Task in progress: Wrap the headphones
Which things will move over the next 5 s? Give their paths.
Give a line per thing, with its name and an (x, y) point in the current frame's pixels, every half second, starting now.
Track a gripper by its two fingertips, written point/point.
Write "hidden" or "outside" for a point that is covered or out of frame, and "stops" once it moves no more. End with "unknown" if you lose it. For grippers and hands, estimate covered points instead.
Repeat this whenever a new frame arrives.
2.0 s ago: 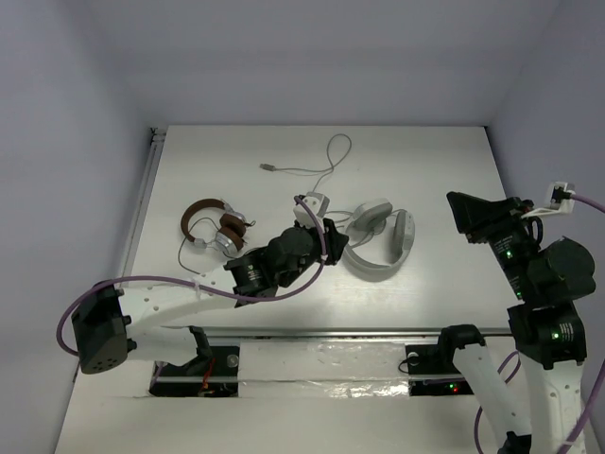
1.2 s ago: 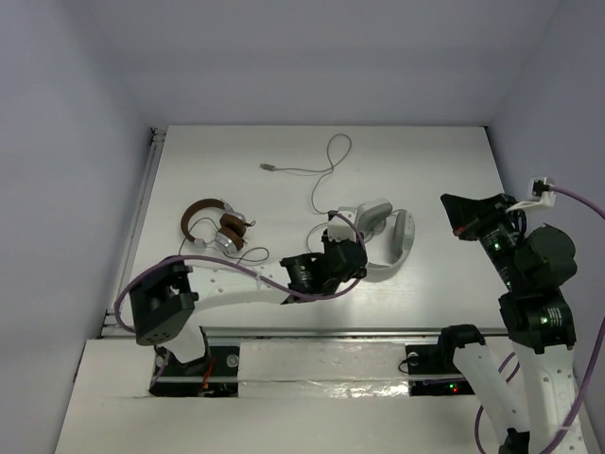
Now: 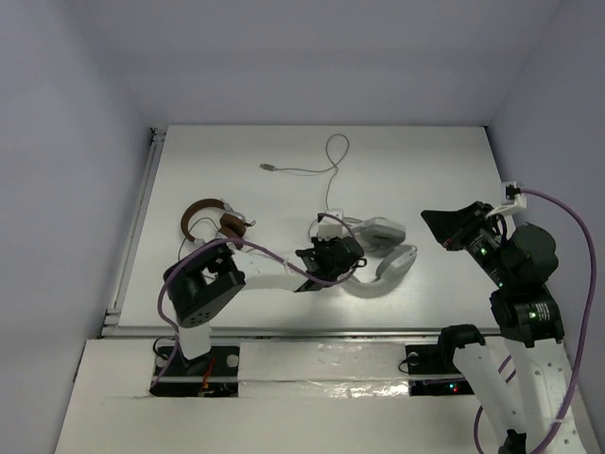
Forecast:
white headphones with cable: (376, 257) (355, 263) (355, 263) (348, 243) (340, 220) (325, 146) (329, 131) (318, 119) (293, 132) (268, 148) (292, 151)
robot's left gripper: (333, 251)/(334, 251) (300, 244)/(315, 244) (312, 262)/(328, 266) (315, 257)/(316, 257) (292, 208)/(293, 208) (266, 125)/(267, 125) (285, 117)/(286, 117) (260, 83)/(261, 83) (243, 74)/(244, 74) (223, 155)/(224, 155) (235, 159)/(236, 159)
robot's right gripper: (424, 209)/(426, 209) (417, 207)/(419, 207) (413, 208)/(415, 209) (412, 209)/(414, 210) (406, 205)/(407, 205) (375, 201)/(385, 185) (360, 207)/(374, 196) (354, 212)/(367, 206) (363, 220)/(363, 220) (330, 234)/(330, 234) (323, 257)/(323, 257)

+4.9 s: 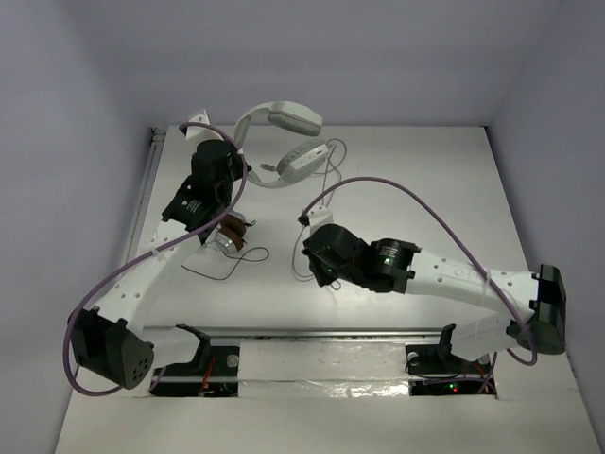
white headphones with cable: (284, 145) (317, 168) (321, 187) (325, 210) (328, 230) (329, 237) (331, 233) (331, 202) (331, 183) (329, 173) (328, 168)
robot's left gripper: (236, 152)/(237, 151) (268, 168)/(270, 168) (278, 183)/(280, 183) (292, 190)/(293, 190) (288, 216)/(289, 216) (298, 224)/(299, 225) (297, 211)/(298, 211) (295, 173)/(296, 174) (295, 159)/(296, 159) (292, 150)/(293, 150) (292, 147)/(293, 147)
robot's right gripper: (313, 264)/(313, 264) (325, 226)/(325, 226) (330, 209)/(330, 209) (313, 223)/(313, 223) (343, 200)/(349, 198) (364, 189)/(374, 187) (369, 194)/(387, 193) (350, 203)/(372, 200) (340, 210)/(348, 208) (344, 218)/(361, 216) (324, 218)/(340, 216)

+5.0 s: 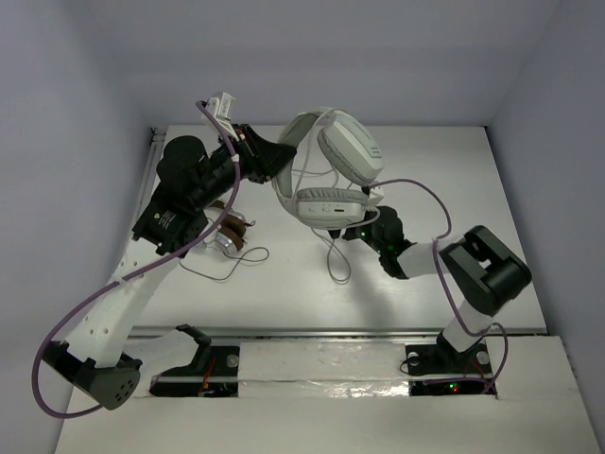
white headphones with cable: (328, 168) (332, 161) (312, 113) (287, 128) (291, 169) (314, 223) (320, 248) (327, 263) (331, 261) (339, 245) (345, 205)
robot's left gripper: (292, 148)/(293, 148) (295, 142)/(296, 142) (270, 112)/(271, 111) (234, 120)/(235, 120) (242, 183)/(243, 183) (267, 222)/(269, 222) (275, 235)/(276, 235) (289, 251)/(290, 251) (295, 237)/(296, 237) (305, 218)/(306, 219) (304, 171)/(305, 172)
robot's right gripper: (325, 218)/(342, 215) (325, 217)/(325, 217) (310, 245)/(310, 245) (311, 288)/(311, 288) (321, 285)/(321, 285) (346, 263)/(346, 263) (366, 239)/(366, 238) (378, 217)/(378, 217) (371, 211)/(371, 211) (344, 211)/(353, 208) (338, 221)/(349, 218)

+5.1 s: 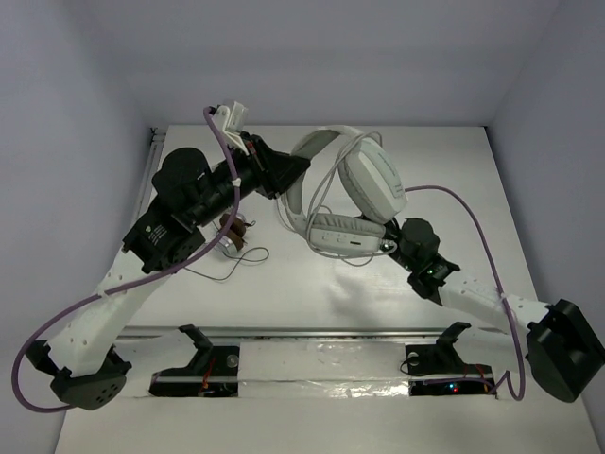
white headphones with cable: (347, 192) (345, 163) (329, 124) (305, 127) (311, 193) (323, 247) (332, 270) (334, 265) (342, 244) (355, 220) (353, 158)
robot's left gripper: (305, 160)/(307, 160) (306, 131)/(308, 132) (287, 122)/(289, 122) (252, 134)/(253, 133) (259, 197)/(260, 196) (273, 235)/(274, 235) (291, 248)/(293, 248) (299, 232)/(300, 233) (308, 203)/(309, 204) (318, 179)/(320, 180) (303, 139)/(304, 139)
robot's right gripper: (335, 222)/(346, 218) (341, 222)/(345, 221) (322, 242)/(322, 242) (310, 284)/(310, 284) (328, 269)/(328, 269) (355, 237)/(355, 237) (361, 216)/(362, 216) (355, 211)/(359, 210) (328, 221)/(334, 218) (323, 227)/(331, 224) (333, 226)/(333, 226)

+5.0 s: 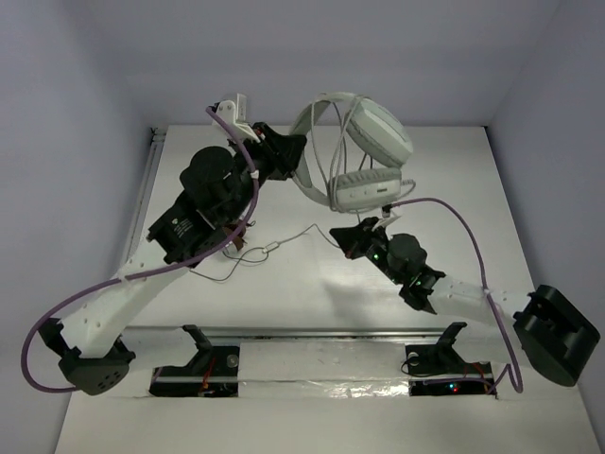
white headphones with cable: (353, 153) (337, 142) (326, 197) (333, 250) (333, 260) (325, 262) (329, 251) (344, 221) (352, 193) (348, 168) (339, 165)
robot's left gripper: (300, 137)/(302, 137) (283, 138)/(284, 138) (275, 189)/(276, 189) (288, 231)/(290, 231) (289, 235)/(291, 236) (285, 230)/(286, 231) (295, 216)/(296, 217) (310, 182)/(311, 183) (314, 159)/(316, 160) (302, 160)/(303, 159) (292, 161)/(293, 161)
robot's right gripper: (333, 228)/(333, 228) (325, 273)/(325, 273) (341, 264)/(341, 264) (354, 240)/(354, 240) (366, 216)/(369, 215) (363, 209)/(368, 208) (356, 213)/(359, 212) (346, 221)/(350, 220) (352, 223)/(355, 223) (346, 237)/(348, 237) (320, 259)/(322, 259)

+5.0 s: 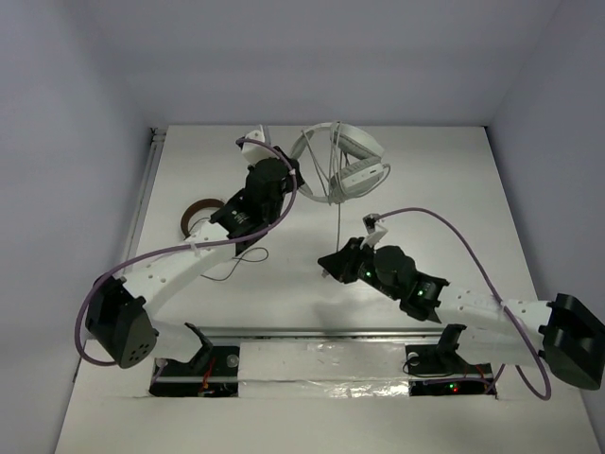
white headphones with cable: (339, 163) (335, 203) (338, 216) (342, 220) (352, 225) (353, 231) (352, 232) (350, 234) stops
robot's left gripper: (292, 161)/(293, 161) (291, 202)/(292, 201) (297, 216)/(298, 215) (300, 221)/(302, 220) (309, 218)/(311, 218) (311, 218)/(314, 218) (313, 218)/(315, 218) (313, 221)/(315, 221) (311, 220)/(314, 220) (312, 220)/(320, 221) (265, 181)/(298, 174)
robot's right gripper: (320, 259)/(321, 259) (313, 246)/(314, 245) (313, 233)/(314, 233) (327, 224)/(329, 225) (328, 223)/(333, 226) (327, 224)/(336, 229) (326, 226)/(338, 232) (329, 219)/(336, 222) (381, 202)/(381, 202) (421, 223)/(429, 227) (446, 207)/(466, 222)

